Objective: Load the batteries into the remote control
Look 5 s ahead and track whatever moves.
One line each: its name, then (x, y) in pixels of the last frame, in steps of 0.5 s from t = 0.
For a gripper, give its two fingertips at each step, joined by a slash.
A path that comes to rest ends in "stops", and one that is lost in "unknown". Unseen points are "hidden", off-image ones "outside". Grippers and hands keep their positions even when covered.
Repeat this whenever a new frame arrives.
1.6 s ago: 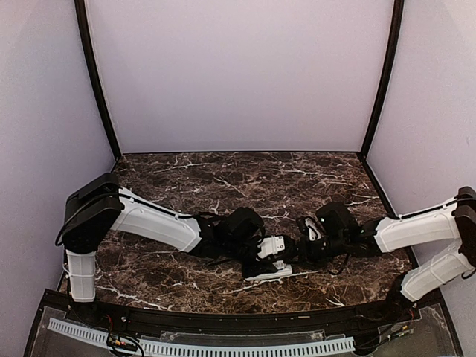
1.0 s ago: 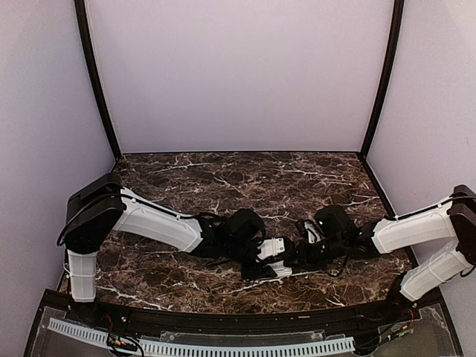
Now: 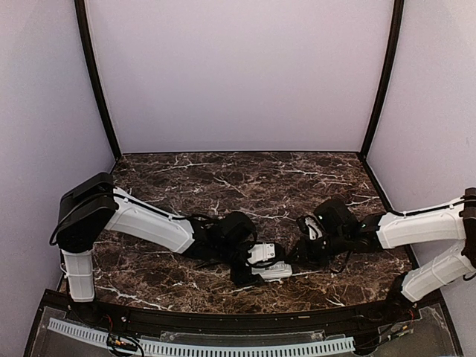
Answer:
robot's left gripper: (262, 262)/(263, 283) (251, 262)/(252, 282) (251, 264)/(252, 281) (251, 264)/(251, 281) (251, 265)/(251, 281) (250, 266)/(251, 281) (250, 266)/(251, 281) (250, 266)/(251, 281) (250, 266)/(251, 281) (249, 265)/(250, 280) (226, 211)/(235, 232)
robot's right gripper: (285, 261)/(289, 262) (284, 260)/(288, 261) (285, 263)/(288, 263) (286, 264)/(286, 264) (285, 265)/(285, 265) (283, 266)/(283, 266) (283, 266)/(284, 266) (281, 260)/(286, 260) (275, 261)/(275, 261) (274, 264)/(275, 264) (250, 236)/(270, 225)

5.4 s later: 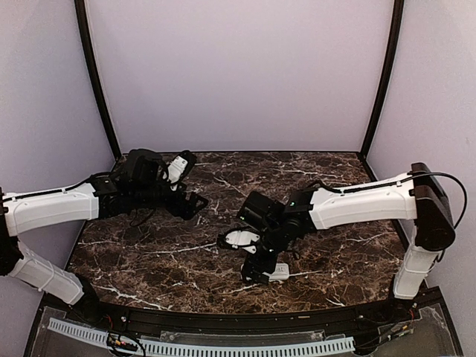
white remote control: (265, 271) (265, 271) (262, 262) (258, 252) (250, 215) (243, 204) (239, 199) (239, 201) (228, 222) (225, 236) (223, 240)
robot's left gripper: (187, 188)/(207, 203) (187, 188)/(207, 203) (188, 189)/(208, 203) (191, 189)/(208, 204) (219, 197)/(223, 222) (239, 192)/(239, 209) (244, 194)/(243, 203) (236, 196)/(245, 200) (219, 220)/(234, 219) (219, 236)/(234, 235) (209, 242)/(237, 242)
robot's right gripper: (245, 281)/(253, 255) (249, 287)/(254, 265) (249, 283)/(252, 270) (243, 255)/(249, 242) (237, 198)/(243, 189) (233, 184)/(237, 176) (233, 186)/(237, 177) (240, 181)/(261, 172) (261, 204)/(291, 198) (265, 208)/(296, 204) (264, 210)/(295, 204)

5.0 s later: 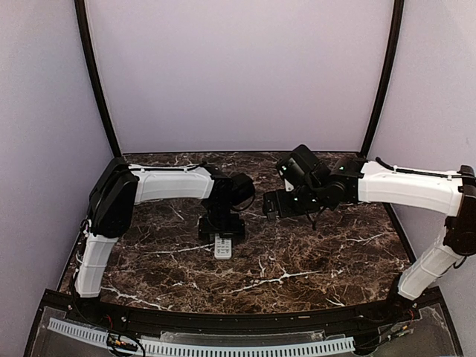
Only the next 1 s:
robot's left gripper: (209, 242)/(236, 242) (203, 227)/(231, 229) (127, 187)/(154, 178)
robot's right gripper: (264, 210)/(295, 204) (271, 204)/(302, 201) (336, 190)/(358, 198)

